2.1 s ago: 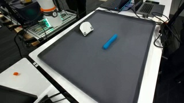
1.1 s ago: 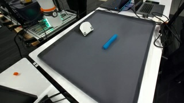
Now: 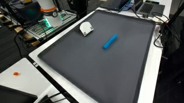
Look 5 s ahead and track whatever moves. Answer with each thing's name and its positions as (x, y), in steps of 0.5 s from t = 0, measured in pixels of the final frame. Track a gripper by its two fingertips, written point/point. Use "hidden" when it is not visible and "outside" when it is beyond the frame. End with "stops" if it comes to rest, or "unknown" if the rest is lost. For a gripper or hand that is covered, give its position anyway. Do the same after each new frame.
white dough scraper: (86, 29) (86, 29) (86, 29) (86, 29) (86, 29) (86, 29) (87, 29) (87, 28) (87, 28) (89, 26) (98, 19)
gripper: (75, 8)/(87, 7) (76, 11)/(88, 11) (79, 18)/(90, 18) (79, 23)/(89, 24) (81, 24)/(90, 25) (82, 24)/(92, 26) (84, 26)/(91, 27) (88, 27)/(89, 27) (89, 27)/(89, 27) (90, 25)/(91, 25) (98, 19)/(98, 18)

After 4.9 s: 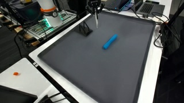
white dough scraper: (97, 20) (106, 18) (112, 20) (114, 21) (115, 22) (116, 24) (117, 30) (117, 32) (117, 33) stops
gripper: (96, 19)/(97, 19) (106, 18)/(106, 18) (112, 21)/(112, 21) (112, 21)/(113, 21) (113, 21)/(114, 21) (114, 25)/(114, 24) (114, 30)/(114, 30) (115, 32)/(115, 32) (114, 33)/(115, 32) stops

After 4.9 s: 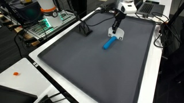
white dough scraper: (116, 34) (116, 32) (118, 30) (119, 31) (118, 32) (116, 34) (115, 35) stops
gripper: (114, 33)/(114, 33) (114, 32)/(114, 32) (115, 30)/(116, 30) (117, 30)/(118, 30) (115, 32)/(115, 32) (113, 34)/(113, 33) (113, 35)/(113, 34) stops

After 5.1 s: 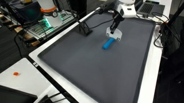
white dough scraper: (114, 34) (115, 33) (113, 35) (111, 37) (111, 38) (111, 38) (111, 37) (111, 37) (111, 38) (111, 38) (109, 39)
gripper: (112, 34)/(112, 33) (113, 32)/(113, 32) (110, 35)/(110, 35) (108, 36)/(109, 36) (108, 37)/(108, 37) (108, 37)/(108, 37) (109, 36)/(109, 36) (111, 35)/(111, 35) (110, 36)/(110, 36) (107, 38)/(108, 38) (106, 39)/(106, 39)

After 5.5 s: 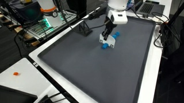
white dough scraper: (107, 41) (107, 40) (106, 40) (105, 37) (103, 31) (100, 24) (94, 23) (92, 24) (91, 24) (90, 25) (88, 27)
gripper: (105, 40)/(105, 40) (105, 40)/(105, 40) (104, 39)/(104, 39) (102, 37)/(102, 37) (102, 29)/(103, 29) (99, 21)/(99, 21) (93, 21)/(94, 21) (93, 21)/(93, 21) (92, 22)/(93, 21) (91, 23)/(91, 23) (89, 25)/(89, 25)

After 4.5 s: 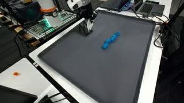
white dough scraper: (90, 25) (88, 27) (87, 29) (87, 29) (87, 29) (88, 29) (87, 29) stops
gripper: (91, 22)/(92, 22) (89, 25)/(89, 25) (88, 27)/(88, 27) (89, 27)/(89, 28) (89, 28)/(89, 28) (89, 27)/(90, 28) (88, 27)/(91, 28) (86, 23)/(95, 24) (85, 17)/(97, 16) (88, 13)/(99, 9) (91, 13)/(101, 7)

